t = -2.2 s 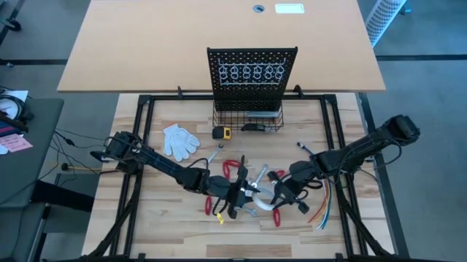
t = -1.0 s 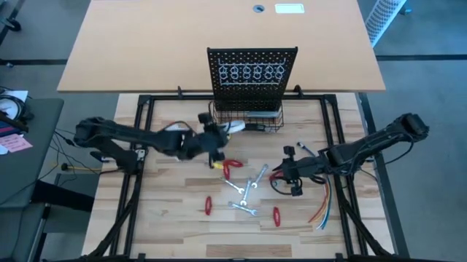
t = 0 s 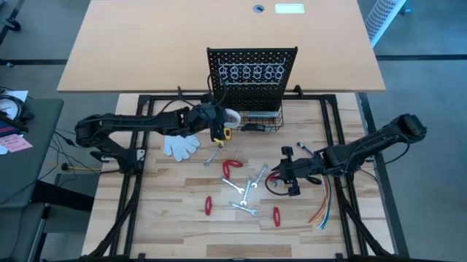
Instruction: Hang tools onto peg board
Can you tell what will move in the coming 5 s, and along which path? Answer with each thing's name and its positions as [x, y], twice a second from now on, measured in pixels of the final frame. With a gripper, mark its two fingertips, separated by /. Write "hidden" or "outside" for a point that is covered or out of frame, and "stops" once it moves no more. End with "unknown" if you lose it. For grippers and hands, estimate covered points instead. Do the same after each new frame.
silver wrench: [214, 155] [214, 155] [214, 155] [214, 155] [214, 155] [214, 155] [215, 161] [216, 168] stops
robot's left gripper: [226, 108]/[228, 115] [221, 101]/[225, 110] [207, 138]/[211, 147] [200, 161]/[204, 169] [204, 159]/[208, 167] [207, 159]/[211, 166] [208, 163]/[209, 165] [210, 173]/[210, 173] [203, 175]/[204, 181] [208, 169]/[209, 176] [202, 169]/[203, 175]
robot's right gripper: [272, 177]/[271, 171] [273, 177]/[272, 171] [265, 181]/[264, 174] [251, 188]/[249, 179] stops

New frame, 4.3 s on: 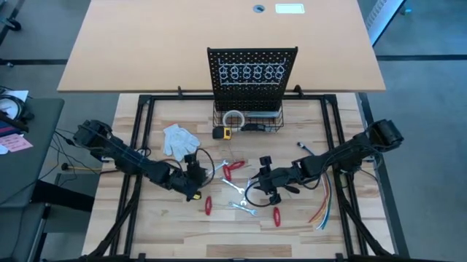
silver wrench: [216, 168] [216, 168] [215, 168] [215, 171] [214, 173] [214, 175] [214, 175] [216, 176] [220, 175] [225, 173] [243, 195]
red T-handle hex key: [227, 172] [227, 172] [227, 172] [228, 173] [228, 173] hidden hidden hidden hidden [237, 172] [237, 172]
robot's left gripper: [207, 170]/[208, 176] [204, 169]/[205, 176] [203, 169]/[205, 176] [205, 170]/[206, 173] [201, 170]/[202, 171] [201, 173]/[201, 173] [201, 173]/[201, 173] [201, 172]/[201, 172] [199, 170]/[199, 170] [199, 171]/[199, 171] [223, 193]/[223, 195]
robot's right gripper: [253, 187]/[251, 179] [253, 187]/[251, 179] [253, 187]/[251, 179] [253, 187]/[252, 178] [253, 187]/[251, 179] [231, 185]/[230, 175] [218, 184]/[217, 174] [219, 179]/[219, 173] [222, 177]/[222, 176] [227, 171]/[227, 169] [244, 194]/[243, 192]

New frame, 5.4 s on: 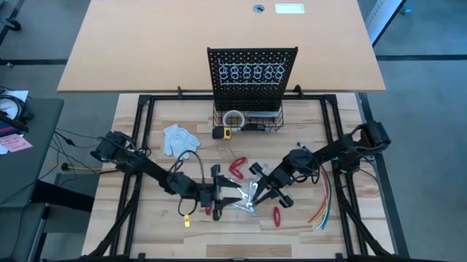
silver wrench: [251, 202] [253, 205] [253, 205] [253, 206] [253, 205] [253, 202] [250, 188] [240, 160] [227, 117] [224, 102] [224, 98]
robot's left gripper: [241, 187]/[242, 199] [257, 198]/[255, 209] [256, 205]/[254, 216] [259, 204]/[257, 212] [259, 205]/[258, 209] [258, 204]/[258, 205] [250, 187]/[250, 188] [244, 170]/[244, 170] [226, 114]/[226, 114] [228, 105]/[228, 106] [227, 101]/[227, 101]
robot's right gripper: [255, 204]/[253, 202] [257, 207]/[255, 205] [257, 208]/[255, 207] [257, 208]/[255, 206] [255, 207]/[253, 205] [251, 201]/[247, 197] [255, 165]/[253, 160] [267, 168]/[265, 163] stops

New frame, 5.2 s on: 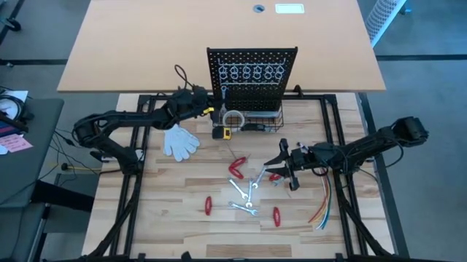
silver wrench: [239, 189] [239, 189] [239, 189] [239, 189] [239, 189] [239, 189] [236, 188] [232, 186] [229, 184] stops
robot's left gripper: [225, 99]/[225, 99] [223, 97]/[225, 99] [217, 101]/[220, 105] [212, 134]/[214, 138] [206, 157]/[208, 161] [213, 163]/[215, 167] stops
robot's right gripper: [265, 169]/[264, 164] [265, 169]/[264, 164] [265, 170]/[264, 164] [265, 170]/[264, 165] [245, 184]/[244, 179] [234, 187]/[235, 178] [234, 187]/[234, 182] [228, 185]/[228, 184] [223, 187]/[222, 182] [220, 188]/[220, 183] [224, 182]/[224, 180]

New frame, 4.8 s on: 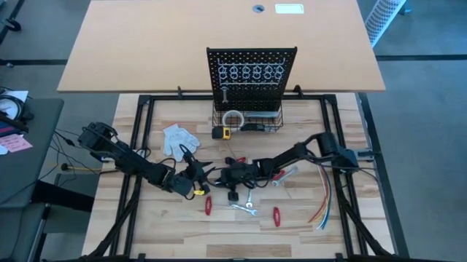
silver wrench: [227, 182] [236, 181] [242, 185] [245, 194] [250, 198] [250, 198] [254, 192] [238, 198] [220, 205] stops
robot's left gripper: [213, 163]/[216, 167] [214, 164]/[216, 168] [238, 175]/[240, 180] [259, 187]/[260, 194] [263, 190]/[263, 197] [263, 191]/[263, 192] [260, 176]/[262, 185] [239, 167]/[242, 175] [199, 157]/[205, 164] stops
robot's right gripper: [220, 186]/[220, 184] [234, 179]/[234, 177] [244, 180]/[243, 178] [249, 198]/[249, 196] [251, 201]/[251, 198] [249, 201]/[249, 199] [252, 194]/[252, 193] [244, 183]/[243, 181] [233, 207]/[227, 197] [224, 206]/[218, 200] [224, 201]/[224, 200]

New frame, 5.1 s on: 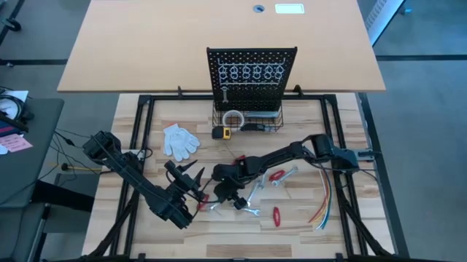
silver wrench: [220, 202] [232, 192] [244, 176] [249, 171] [265, 167] [266, 158] [250, 156] [245, 153] [240, 150] [238, 147] [243, 149]
red T-handle hex key: [206, 204] [213, 192] [217, 184] stops
robot's left gripper: [198, 160]/[204, 166] [196, 161]/[203, 168] [200, 162]/[206, 168] [220, 182]/[222, 187] [248, 170]/[249, 175] [249, 149]/[250, 158] [250, 149]/[250, 161] [250, 152]/[250, 162] [245, 150]/[245, 151] [242, 146]/[242, 146] [248, 150]/[248, 151]
robot's right gripper: [225, 201]/[224, 200] [240, 187]/[239, 187] [247, 176]/[246, 175] [243, 171]/[243, 171] [266, 168]/[266, 167] [267, 154]/[267, 153] [251, 156]/[251, 155] [246, 158]/[246, 157] [245, 156]/[245, 153] [244, 160]/[244, 150] [240, 157]/[241, 144]

